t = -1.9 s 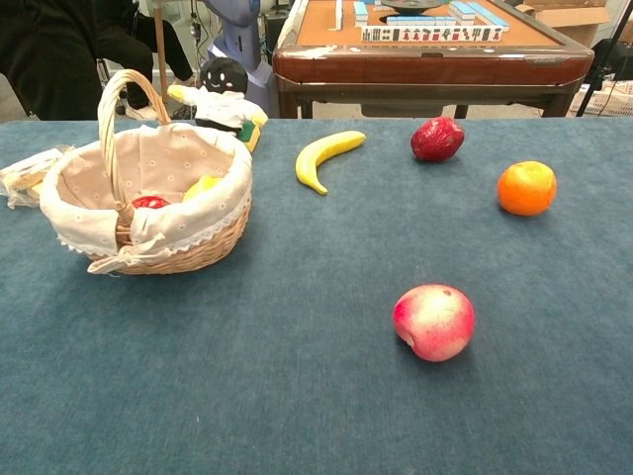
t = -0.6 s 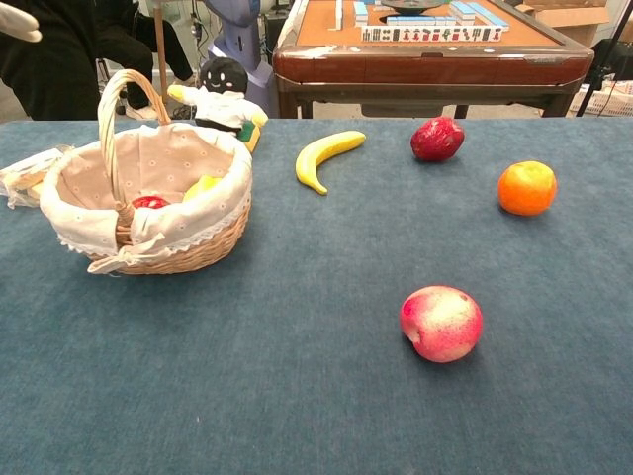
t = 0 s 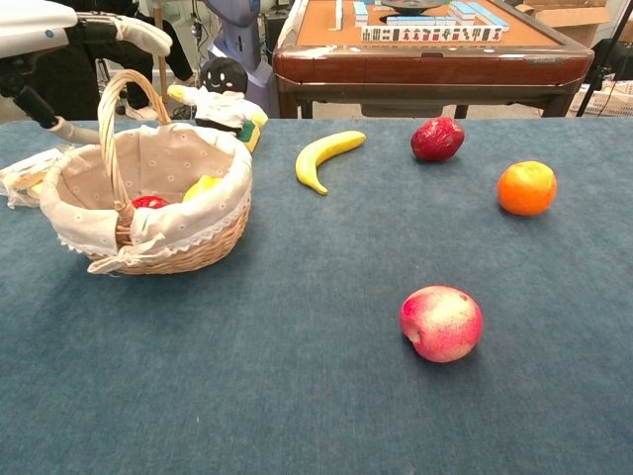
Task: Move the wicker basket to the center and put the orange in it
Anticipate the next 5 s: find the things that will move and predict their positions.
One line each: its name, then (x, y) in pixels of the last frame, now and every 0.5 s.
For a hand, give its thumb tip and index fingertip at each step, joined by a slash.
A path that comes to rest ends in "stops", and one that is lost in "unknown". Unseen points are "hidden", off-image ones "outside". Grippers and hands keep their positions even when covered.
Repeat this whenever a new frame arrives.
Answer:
wicker basket: (147, 193) (147, 193) (147, 193) (141, 193) (133, 182) (140, 150) (215, 154) (295, 170) (330, 179) (324, 182) (331, 187)
left robot hand: (105, 140)/(167, 51) (136, 150)/(195, 94) (121, 162)/(166, 127) (122, 163)/(144, 133) (137, 140)/(144, 111) (170, 83)/(166, 51) (257, 80)/(256, 44) (339, 93)/(344, 54) (365, 109)/(373, 74) (366, 123)/(405, 53) (317, 120)/(371, 20)

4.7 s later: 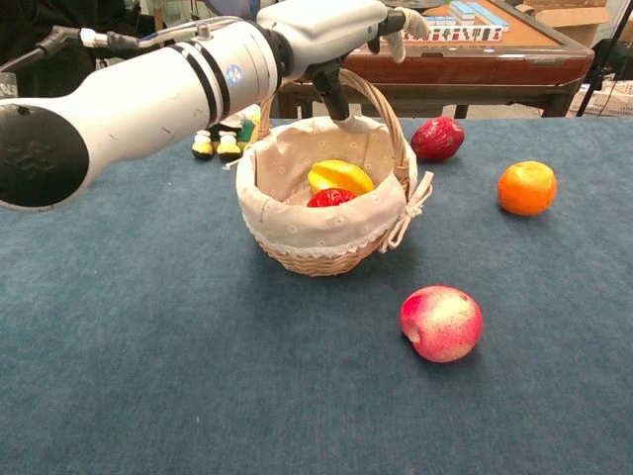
orange: (526, 188) (526, 188) (526, 188) (526, 188) (526, 188) (526, 188) (526, 188) (523, 185) (508, 171) (443, 101) (367, 145)
left robot hand: (366, 130)/(426, 35) (285, 114)/(334, 10) outside outside outside outside outside outside outside outside outside
right robot hand: outside outside outside outside (631, 158)/(597, 87) (617, 177)/(555, 110) (593, 191)/(534, 128) (556, 204)/(510, 147) (518, 192)/(484, 151) (453, 125)/(417, 76) (406, 115)/(362, 51)

